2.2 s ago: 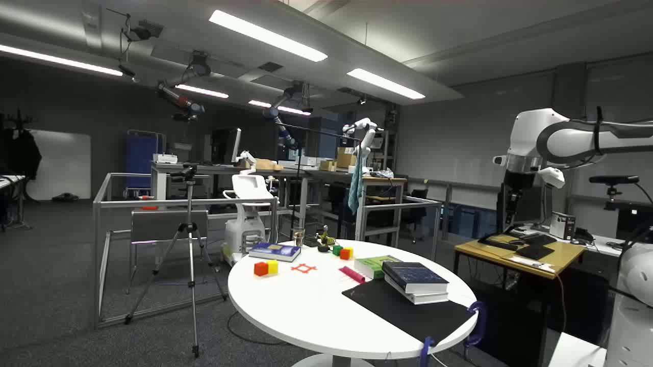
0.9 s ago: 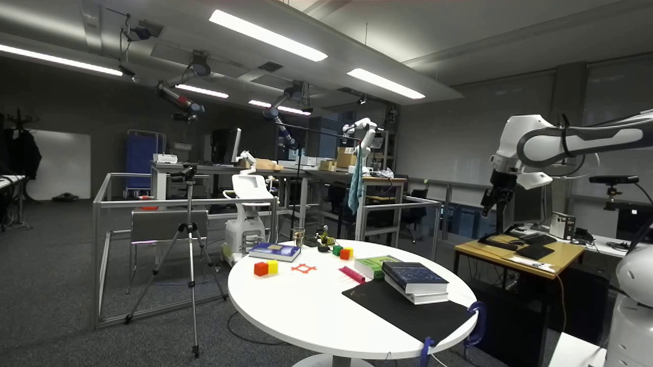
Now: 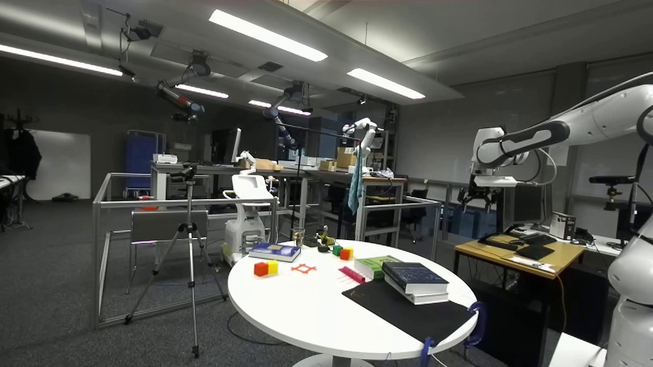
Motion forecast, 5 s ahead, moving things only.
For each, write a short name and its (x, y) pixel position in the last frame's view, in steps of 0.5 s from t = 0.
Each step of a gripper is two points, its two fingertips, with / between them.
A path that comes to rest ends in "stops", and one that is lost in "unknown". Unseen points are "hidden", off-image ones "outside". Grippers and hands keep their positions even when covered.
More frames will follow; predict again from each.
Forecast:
gripper: (485, 212)/(464, 212) (478, 217)/(457, 216) (477, 227)/(456, 226) (481, 241)/(460, 241) (483, 246)/(462, 247) (482, 248)/(461, 248) (467, 259)/(449, 256) (453, 266)/(440, 261) (447, 270)/(436, 264) (445, 271)/(435, 265) (441, 274)/(431, 268)

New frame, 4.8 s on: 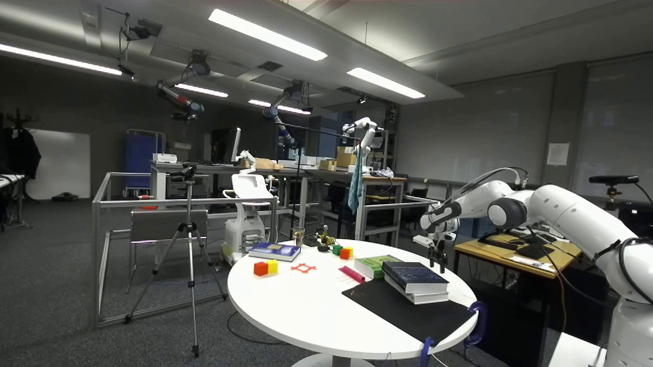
gripper: (443, 273)/(433, 267) (440, 276)/(430, 270) (437, 279)/(427, 274) (435, 280)/(425, 275) (433, 280)/(423, 275) (435, 282)/(424, 277) (439, 283)/(425, 280) (440, 282)/(425, 279) (438, 282)/(423, 279) (433, 281)/(418, 278) (429, 281)/(413, 278)

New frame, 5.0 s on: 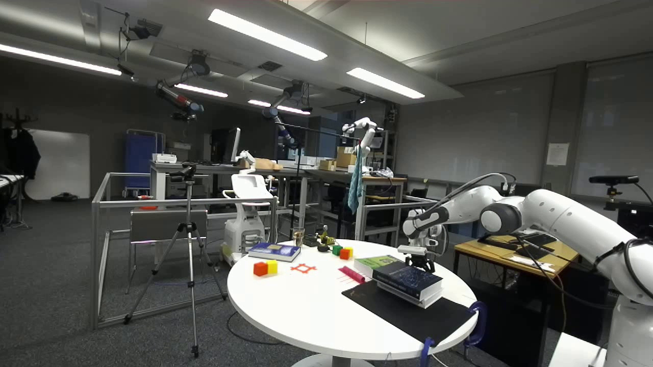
gripper: (429, 281)/(413, 278) (428, 283)/(411, 280) (426, 285)/(409, 281) (425, 286)/(408, 282) (428, 286)/(411, 281) (430, 286)/(413, 281) (431, 286)/(414, 281) (437, 277)/(419, 274) (438, 259)/(419, 256) (431, 243)/(412, 243) (427, 242)/(409, 245)

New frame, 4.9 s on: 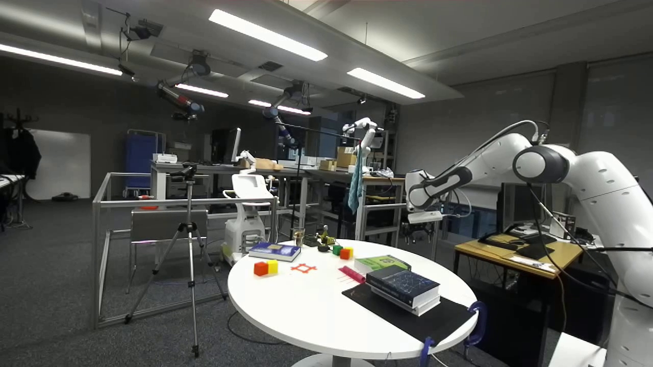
gripper: (428, 241)/(409, 243) (426, 242)/(409, 245) (422, 242)/(405, 245) (405, 249)/(388, 249) (394, 257)/(381, 259) (384, 259)/(372, 261) (381, 263)/(370, 266) (382, 266)/(372, 269) (383, 269)/(373, 272) stops

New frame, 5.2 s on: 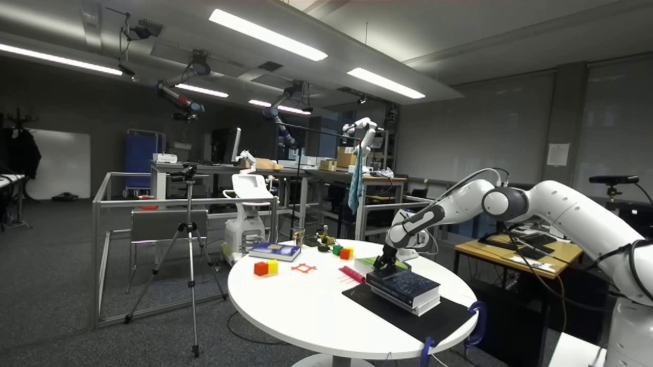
dark blue hardcover book: (403, 284) (405, 286) (408, 286) (408, 286) (408, 286) (408, 286) (409, 286) (411, 287) (414, 290) stops
gripper: (386, 271)/(376, 275) (390, 272)/(379, 276) (393, 274)/(382, 278) (392, 273)/(381, 277) (388, 272)/(377, 276) (389, 276)/(378, 280) (390, 276)/(379, 280) (393, 276)/(382, 281) (395, 278)/(384, 283) stops

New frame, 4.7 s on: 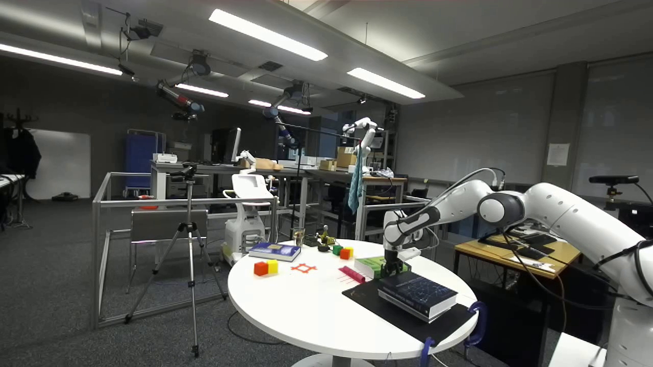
gripper: (397, 280)/(387, 286) (391, 273)/(380, 279) (372, 252)/(358, 254) (375, 240)/(359, 240) (399, 241)/(380, 243) (433, 235)/(415, 240) (444, 231)/(425, 235) (446, 236)/(426, 241) (458, 260)/(440, 267) (470, 276)/(455, 284) (474, 290)/(458, 297)

